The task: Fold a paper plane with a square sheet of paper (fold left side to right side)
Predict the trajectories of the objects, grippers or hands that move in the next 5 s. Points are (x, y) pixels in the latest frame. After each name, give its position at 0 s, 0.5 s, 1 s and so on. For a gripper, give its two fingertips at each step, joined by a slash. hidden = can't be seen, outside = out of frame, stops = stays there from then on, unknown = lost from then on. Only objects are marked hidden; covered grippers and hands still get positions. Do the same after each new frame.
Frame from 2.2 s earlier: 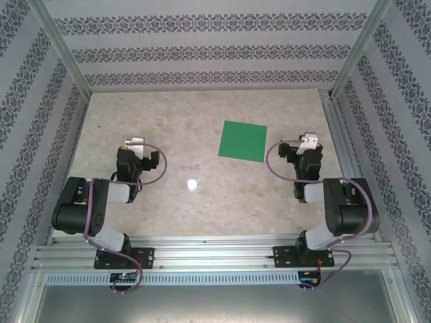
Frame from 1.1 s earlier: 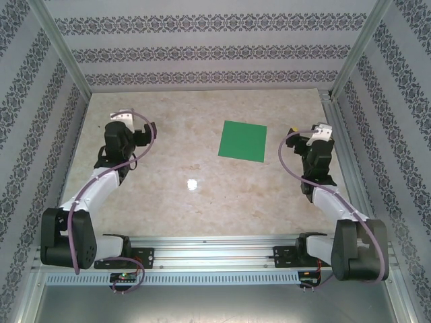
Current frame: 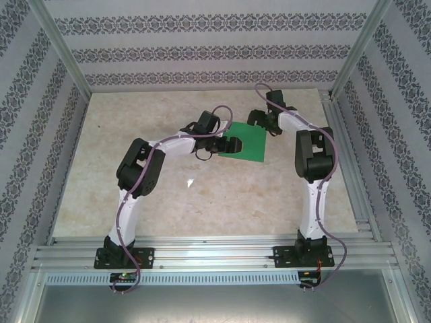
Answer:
green paper sheet: (242, 141) (242, 141) (241, 140) (240, 140) (243, 136) (247, 128) (238, 119) (233, 119) (226, 135) (219, 152) (213, 165)
robot's left gripper: (227, 150)/(241, 149) (226, 153)/(240, 151) (226, 153)/(240, 152) (227, 153)/(240, 152) (201, 130)/(215, 129) (189, 128)/(197, 124) (206, 126)/(208, 125) (215, 128)/(215, 129) (212, 136)/(212, 136) (196, 168)/(196, 168) (196, 170)/(196, 171)
robot's right gripper: (252, 121)/(270, 128) (247, 123)/(266, 129) (245, 126)/(262, 132) (240, 137)/(249, 140) (241, 136)/(246, 138) (241, 126)/(244, 129) (238, 117)/(237, 118) (237, 117)/(236, 117) (258, 119)/(266, 125) (263, 135)/(278, 150) (232, 134)/(242, 150)

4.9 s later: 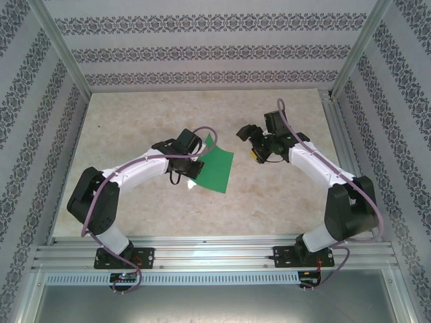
green paper sheet: (213, 165) (214, 164) (215, 164) (213, 160) (205, 159) (200, 164) (196, 169) (191, 166) (189, 159) stops
robot's left gripper: (196, 171)/(196, 172) (197, 169)/(197, 169) (198, 169)/(198, 169) (181, 149)/(196, 156) (169, 164)/(182, 162) (166, 160)/(178, 157) (164, 159)/(175, 155) (162, 161)/(171, 157) (170, 163)/(179, 158) (179, 160)/(189, 156) (182, 161)/(191, 159)
robot's right gripper: (238, 138)/(249, 153) (213, 131)/(221, 144) (213, 139)/(216, 144) (207, 139)/(207, 139) (193, 146)/(193, 146) (199, 152)/(199, 152) (186, 160)/(186, 160) (177, 149)/(177, 149) (191, 138)/(191, 138) (196, 141)/(196, 141) (198, 141)/(198, 142)

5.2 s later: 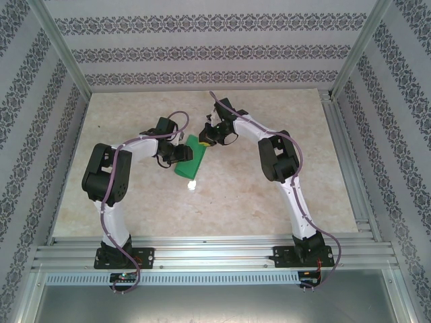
robot's right gripper: (199, 143)/(199, 143) (198, 143)/(202, 145) (211, 136)/(220, 140) (219, 144)/(227, 147) (219, 144)/(227, 148) (219, 145)/(227, 148) (214, 145)/(222, 149) (208, 143)/(213, 146) (205, 143)/(208, 145) (201, 148)/(203, 149) (202, 150)/(204, 150)

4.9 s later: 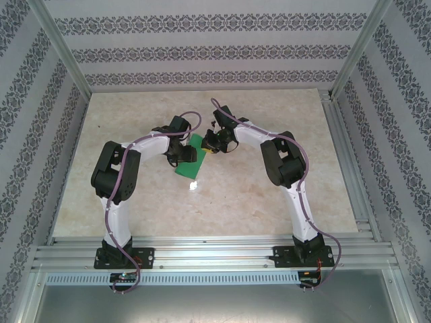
robot's left gripper: (182, 161)/(193, 161) (182, 161)/(195, 161) (187, 150)/(193, 149) (190, 155)/(196, 154) (188, 164)/(193, 163) (188, 165)/(193, 164) (188, 164)/(193, 163) (188, 164)/(193, 163) (189, 164)/(194, 163) (184, 159)/(190, 157) (186, 155)/(191, 153)
robot's right gripper: (202, 149)/(204, 150) (202, 149)/(204, 150) (202, 150)/(204, 150) (202, 150)/(204, 150) (202, 150)/(204, 151) (204, 144)/(207, 145) (201, 141)/(201, 141) (192, 146)/(192, 146) stops

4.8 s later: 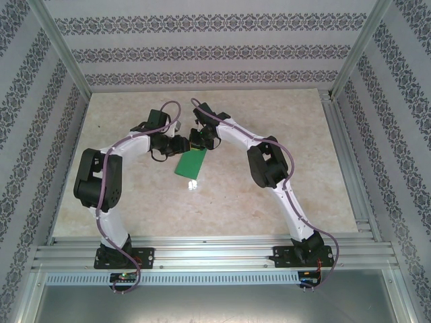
robot's left gripper: (184, 151)/(189, 149) (185, 159)/(190, 157) (185, 161)/(190, 159) (186, 161)/(190, 159) (185, 161)/(190, 159) (185, 159)/(191, 157) (175, 156)/(180, 154) (185, 159)/(187, 158) (184, 167)/(186, 167) (173, 173)/(176, 172) (165, 171)/(167, 170)
robot's right gripper: (192, 148)/(192, 148) (192, 148)/(192, 148) (195, 145)/(196, 145) (197, 156)/(197, 156) (197, 165)/(197, 165) (197, 166)/(197, 166) stops

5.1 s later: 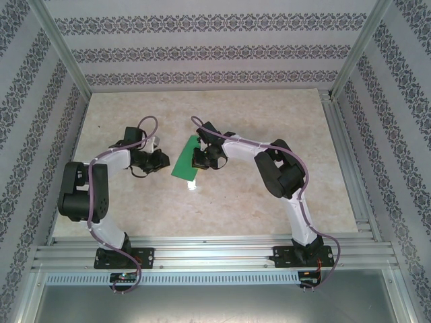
robot's left gripper: (169, 166)/(170, 165) (184, 167)/(185, 166) (185, 166)/(186, 166) (185, 166)/(186, 165) (185, 167)/(186, 166) (185, 166)/(186, 165) (188, 154)/(191, 152) (190, 154)/(192, 153) (192, 146)/(195, 144) (194, 141)/(197, 139) (173, 128)/(176, 127)

